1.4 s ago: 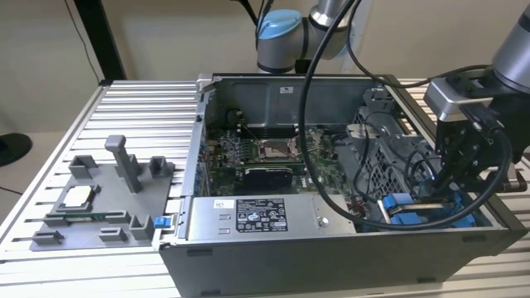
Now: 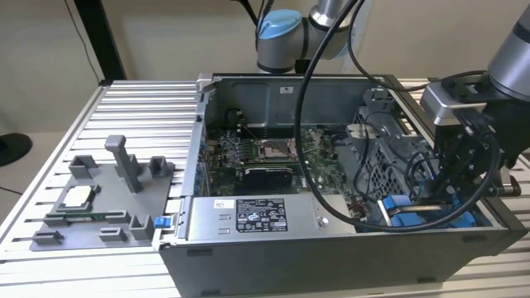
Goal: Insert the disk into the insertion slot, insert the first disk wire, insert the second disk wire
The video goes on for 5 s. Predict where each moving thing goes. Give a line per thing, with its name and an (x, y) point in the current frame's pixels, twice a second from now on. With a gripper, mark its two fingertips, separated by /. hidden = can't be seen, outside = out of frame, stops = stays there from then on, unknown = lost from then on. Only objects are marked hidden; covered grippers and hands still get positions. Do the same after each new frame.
gripper: (441, 191)/(441, 191) (438, 195)/(438, 195) (435, 198)/(435, 198) (435, 198)/(435, 198) (435, 198)/(435, 198) (435, 197)/(435, 197) (442, 188)/(442, 188) (450, 179)/(450, 179) (457, 178)/(457, 178) (469, 178)/(469, 178) (476, 182)/(476, 182)

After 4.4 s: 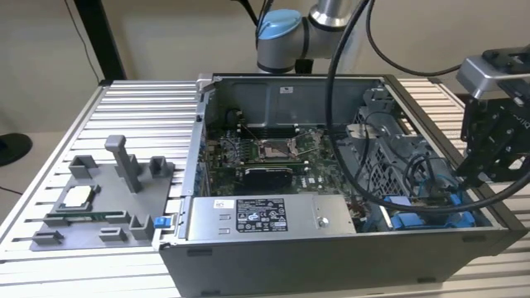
gripper: (467, 178)/(467, 178) (475, 180)/(475, 180) (478, 185)/(478, 185) (468, 156)/(505, 210) (465, 156)/(501, 210) (463, 155)/(497, 209) (461, 155)/(493, 209) (458, 154)/(489, 208) (463, 182)/(463, 182) (464, 176)/(464, 176) (467, 167)/(467, 167)

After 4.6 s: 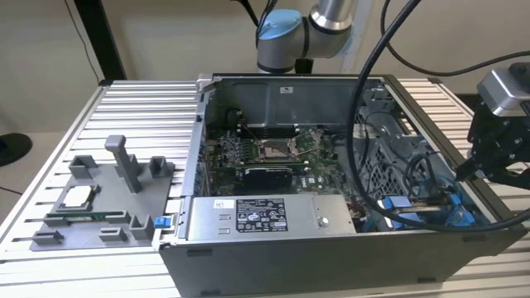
blue disk data cable: (439, 178) (433, 176) (427, 174) (421, 173) (416, 172) (415, 175) (414, 178) stops
gripper: (465, 174)/(465, 174) (467, 166)/(467, 166) (459, 163)/(459, 163) (445, 163)/(445, 163) (435, 165)/(435, 165) (435, 171)/(435, 171) (436, 179)/(436, 179) (433, 183)/(433, 183) stops

